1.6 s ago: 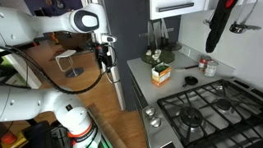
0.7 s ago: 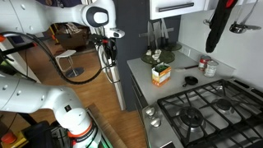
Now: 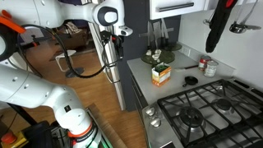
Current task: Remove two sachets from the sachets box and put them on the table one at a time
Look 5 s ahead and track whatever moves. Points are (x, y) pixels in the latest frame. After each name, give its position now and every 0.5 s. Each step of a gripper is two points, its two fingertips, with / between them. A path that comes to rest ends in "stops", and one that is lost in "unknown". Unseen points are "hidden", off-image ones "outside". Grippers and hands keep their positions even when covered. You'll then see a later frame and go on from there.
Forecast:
light green sachet: (159, 70) (159, 70) (159, 70) (159, 70) (159, 70) (159, 70) (159, 70) (158, 68) (153, 63) (142, 57) (137, 62)
gripper: (121, 61)/(118, 56) (124, 62)/(121, 56) (137, 66)/(137, 61) (144, 68)/(148, 62) (150, 69)/(154, 62) (154, 70)/(158, 65) (158, 71)/(159, 69) (159, 67)/(159, 66) (153, 60)/(153, 60) (142, 55)/(142, 54) (137, 62)/(137, 61)

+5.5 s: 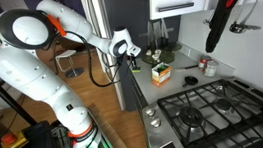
light green sachet: (136, 69) (140, 72) (145, 74) (146, 76) (145, 79) stops
gripper: (136, 69)/(136, 68) (140, 71)/(140, 71) (145, 74)/(144, 72) (146, 75)/(145, 69) (143, 81)/(142, 75) (145, 78)/(144, 71) (145, 76)/(144, 70) (149, 74)/(150, 67) (153, 66)/(156, 58) (158, 69)/(163, 62) (165, 71)/(168, 66)

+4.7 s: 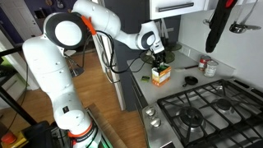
black and green sachet: (164, 69) (164, 69) (165, 69) (165, 68) (165, 68) (164, 64) (161, 60) (151, 61) (141, 63) (141, 72) (146, 73)
gripper: (160, 70)/(165, 63) (166, 70)/(168, 66) (165, 69)/(168, 65) (166, 68)/(167, 66) (166, 67)/(166, 67) (166, 64)/(166, 64) (163, 56)/(163, 56) (152, 54)/(152, 54) (142, 61)/(142, 61) (143, 70)/(143, 70) (148, 71)/(148, 71)

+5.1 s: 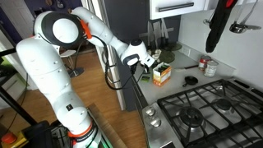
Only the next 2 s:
gripper: (148, 72)/(148, 72) (152, 75)/(152, 72) (150, 75)/(148, 68) (144, 64)/(142, 58) unknown

